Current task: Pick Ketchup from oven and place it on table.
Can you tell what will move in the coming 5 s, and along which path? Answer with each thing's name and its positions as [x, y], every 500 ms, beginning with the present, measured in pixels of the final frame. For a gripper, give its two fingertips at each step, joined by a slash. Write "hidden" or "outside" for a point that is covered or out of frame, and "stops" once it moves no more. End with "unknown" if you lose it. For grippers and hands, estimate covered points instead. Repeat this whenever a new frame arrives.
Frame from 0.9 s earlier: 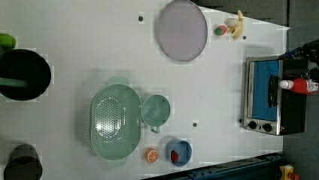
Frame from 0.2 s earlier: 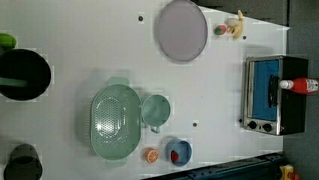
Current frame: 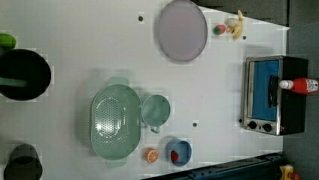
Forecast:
red ketchup bottle: [302, 86] [302, 86] [301, 86] [301, 86] [301, 86] [304, 85] [306, 84] hidden [310, 82] [276, 88] [243, 95]

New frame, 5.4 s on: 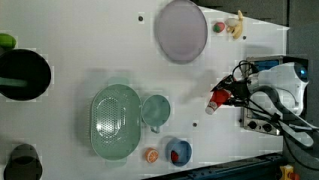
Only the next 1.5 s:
red ketchup bottle: [218, 99] [210, 95] stops
black robot gripper: [211, 91]/[222, 103] [210, 84]/[222, 101] [220, 80]/[232, 98] outside

